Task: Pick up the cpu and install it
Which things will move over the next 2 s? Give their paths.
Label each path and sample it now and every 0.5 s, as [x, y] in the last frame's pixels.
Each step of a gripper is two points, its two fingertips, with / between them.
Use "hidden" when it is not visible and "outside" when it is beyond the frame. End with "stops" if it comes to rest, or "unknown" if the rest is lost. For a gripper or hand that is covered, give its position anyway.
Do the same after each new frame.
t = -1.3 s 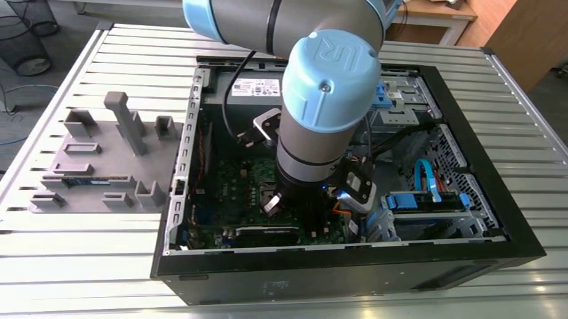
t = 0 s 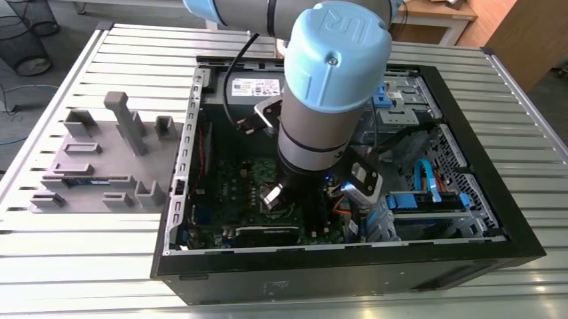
gripper: [298, 205]/[297, 205] [297, 201]/[296, 201] [291, 198]/[291, 198] [284, 198]/[284, 198] [285, 195]/[285, 196]

